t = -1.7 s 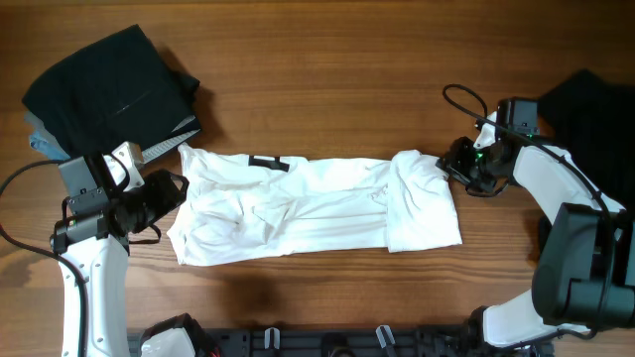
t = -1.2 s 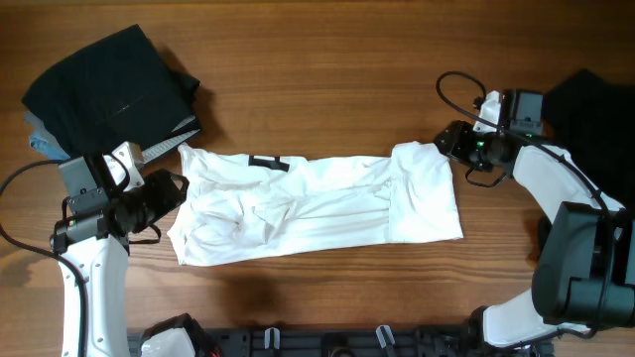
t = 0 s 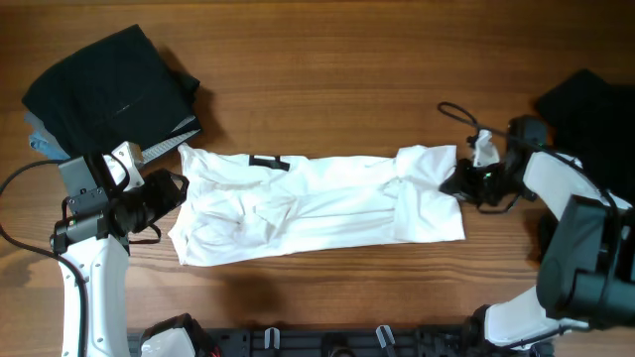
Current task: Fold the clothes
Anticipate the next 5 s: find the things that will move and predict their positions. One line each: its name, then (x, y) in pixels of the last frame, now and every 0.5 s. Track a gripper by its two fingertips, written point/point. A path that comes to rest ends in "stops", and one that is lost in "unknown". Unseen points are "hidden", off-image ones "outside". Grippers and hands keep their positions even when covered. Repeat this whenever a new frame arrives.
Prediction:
white shirt with black lettering: (314, 203) (325, 202) (337, 200) (319, 201) (321, 202) (321, 202) (321, 202) (321, 202) (325, 202) (304, 205) (292, 206)
robot's left gripper: (168, 193)/(186, 182) (168, 194)/(186, 182) (168, 194)/(186, 182) (168, 194)/(186, 182) (169, 195)/(187, 183) (197, 191)/(218, 183) (206, 200)/(229, 191) (210, 206)/(236, 195) (247, 200)/(273, 194) (273, 216)/(273, 216) (216, 188)/(216, 188)
robot's right gripper: (444, 187)/(445, 187) (480, 168)/(481, 168) (445, 168)/(445, 169) (393, 166)/(400, 166) (370, 162)/(398, 161) (368, 185)/(370, 185) (386, 182)/(393, 181) (372, 206)/(378, 205) (371, 206)/(375, 205) (374, 210)/(378, 210) (384, 170)/(390, 170)

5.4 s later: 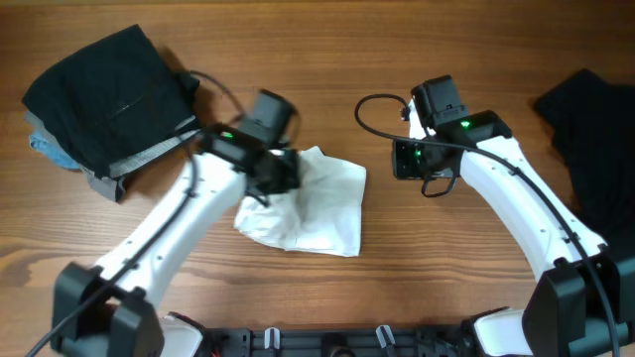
robot's left gripper: (285, 181)/(285, 181) (326, 209)/(354, 209) (275, 158)/(275, 158) (288, 162)/(288, 162) (345, 181)/(345, 181) (264, 155)/(269, 155) (251, 166)/(256, 165) (206, 167)/(221, 161) (183, 165)/(198, 158) (183, 165)/(199, 158) (205, 168)/(215, 164)
robot's right gripper: (398, 167)/(404, 167) (399, 167)/(406, 167) (396, 166)/(409, 167) (396, 165)/(408, 166) (391, 160)/(407, 160) (327, 187)/(334, 182) (401, 208)/(402, 208) (327, 212)/(349, 199) (314, 235)/(316, 233) (363, 218)/(387, 205) (328, 185)/(337, 179)

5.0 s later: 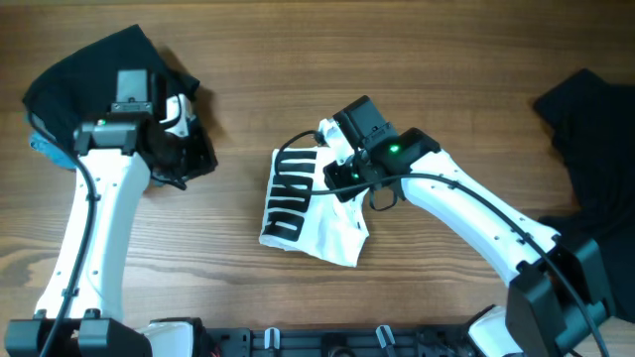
white shirt with black lettering: (316, 204) (317, 204) (318, 204) (319, 204) (319, 205) (316, 206) (314, 206) (321, 184) (315, 173) stops
robot's left gripper: (205, 168)/(215, 164) (249, 191)/(257, 189) (279, 249)/(282, 249) (261, 224)/(266, 220) (285, 203)/(285, 203) (279, 226)/(280, 225) (284, 202)/(284, 202) (290, 205)/(290, 205) (243, 130)/(262, 115) (242, 188)/(274, 162) (277, 194)/(303, 172)
robot's right gripper: (328, 185)/(337, 179) (381, 198)/(387, 198) (365, 180)/(380, 177) (337, 214)/(347, 209) (350, 230)/(355, 230) (347, 218)/(360, 216) (350, 163)/(374, 156) (347, 154)/(373, 146) (346, 161)/(349, 160) (348, 180)/(348, 180) (348, 180)/(348, 180)

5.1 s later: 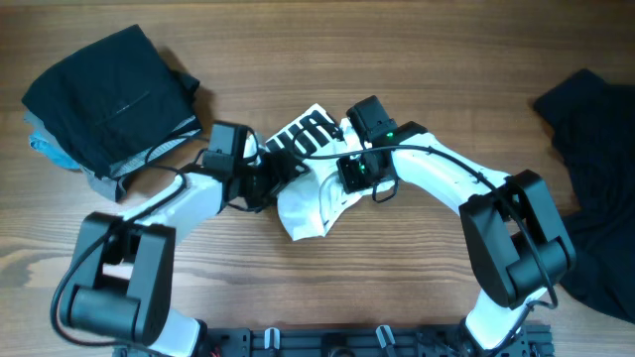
white shirt with black lettering: (319, 171) (291, 132) (257, 89) (191, 81) (105, 98) (105, 97) (112, 100) (113, 102) (107, 102) stops
robot's left gripper: (284, 192)/(310, 170) (306, 177)/(310, 174) (275, 134)/(276, 134) (150, 55)/(151, 54) (72, 131)/(82, 94) (31, 116)/(31, 114) (134, 139)/(140, 132) (97, 109)/(121, 97) (95, 187)/(161, 180) (97, 193)/(164, 186) (97, 193)/(164, 186)
robot's right gripper: (348, 180)/(348, 180) (349, 183)/(350, 183) (351, 148)/(355, 147) (354, 153)/(358, 152) (357, 159)/(360, 159) (356, 159)/(360, 157) (356, 158)/(360, 157) (373, 149)/(379, 147) (415, 167)/(480, 143) (405, 192)/(464, 167) (438, 146)/(512, 127)

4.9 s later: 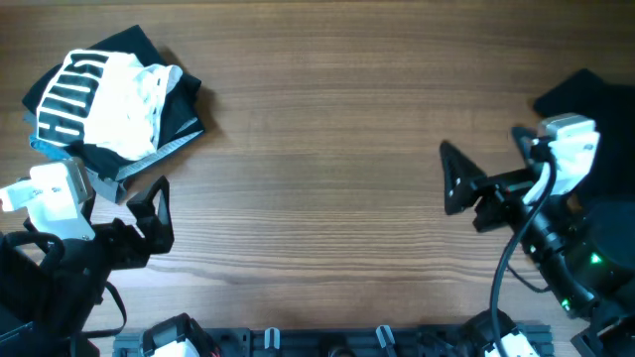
robot's left gripper: (97, 193)/(164, 186) (97, 194)/(164, 186) (97, 194)/(164, 186) (97, 194)/(164, 186) (97, 194)/(164, 186) (113, 157)/(184, 169) (164, 184)/(222, 201) (178, 182)/(231, 198) (188, 188)/(237, 202) stops
robot's right gripper: (432, 152)/(503, 135) (421, 191)/(477, 174) (406, 202)/(456, 182) stops

